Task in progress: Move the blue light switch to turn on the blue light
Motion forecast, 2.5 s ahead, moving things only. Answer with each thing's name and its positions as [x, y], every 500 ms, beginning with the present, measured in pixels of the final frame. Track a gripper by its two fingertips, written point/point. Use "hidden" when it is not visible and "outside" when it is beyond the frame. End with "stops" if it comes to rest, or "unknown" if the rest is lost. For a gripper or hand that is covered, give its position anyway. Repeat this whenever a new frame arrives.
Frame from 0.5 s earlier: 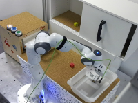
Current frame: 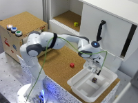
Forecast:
gripper: [96, 67]/[89, 63] [87, 56]/[79, 52] [76, 45]/[68, 43] [65, 37]/[57, 38] [51, 29]/[44, 31] [35, 23]/[28, 26]

